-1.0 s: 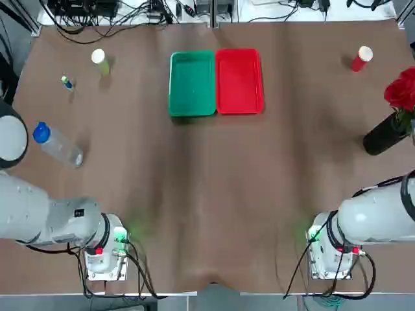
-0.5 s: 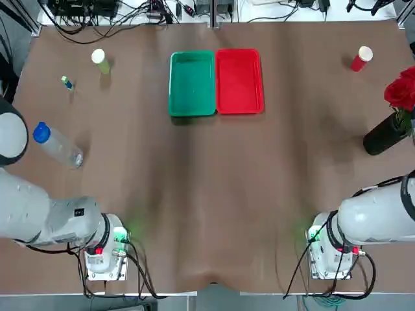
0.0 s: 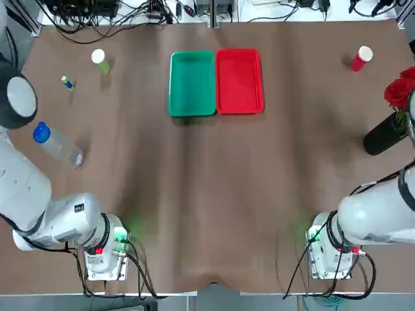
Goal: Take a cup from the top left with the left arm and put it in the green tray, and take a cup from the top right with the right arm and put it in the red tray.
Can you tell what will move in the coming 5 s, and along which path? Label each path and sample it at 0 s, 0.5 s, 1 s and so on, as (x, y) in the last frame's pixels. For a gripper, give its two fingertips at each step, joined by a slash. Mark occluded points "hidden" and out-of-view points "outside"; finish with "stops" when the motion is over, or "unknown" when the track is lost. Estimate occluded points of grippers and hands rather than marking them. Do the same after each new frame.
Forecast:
green cup with white top: (101, 62) (101, 62) (101, 62) (101, 62) (101, 62) (105, 59) (137, 57) (171, 69) (184, 79) (187, 81) (188, 80)
red cup with white top: (362, 59) (362, 59) (359, 59) (357, 59) (354, 59) (331, 52) (287, 50) (252, 62) (248, 74) (246, 76) (243, 77)
left gripper: (60, 19)/(82, 18) (73, 27)/(94, 24) (79, 38)/(98, 35) (86, 48)/(102, 45) (93, 59)/(106, 56) (97, 56)/(111, 53) (130, 53)/(144, 50) (163, 64)/(177, 62) (177, 74)/(191, 73) (161, 58)/(178, 57) (139, 36)/(159, 33)
right gripper: (350, 12)/(373, 16) (355, 41)/(374, 43) (353, 45)/(371, 47) (351, 49)/(367, 51) (350, 52)/(364, 55) (328, 43)/(341, 45) (283, 40)/(297, 43) (246, 53)/(261, 54) (243, 65)/(257, 66) (253, 55)/(268, 57) (265, 40)/(283, 43)

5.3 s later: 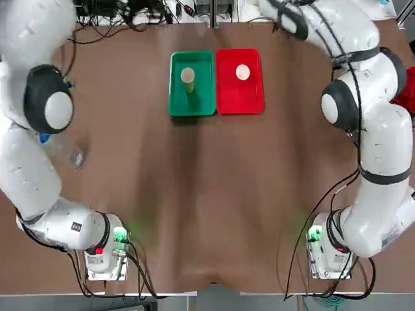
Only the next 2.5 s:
left gripper: (125, 22)/(148, 19) (94, 21)/(117, 19) (62, 21)/(86, 19) stops

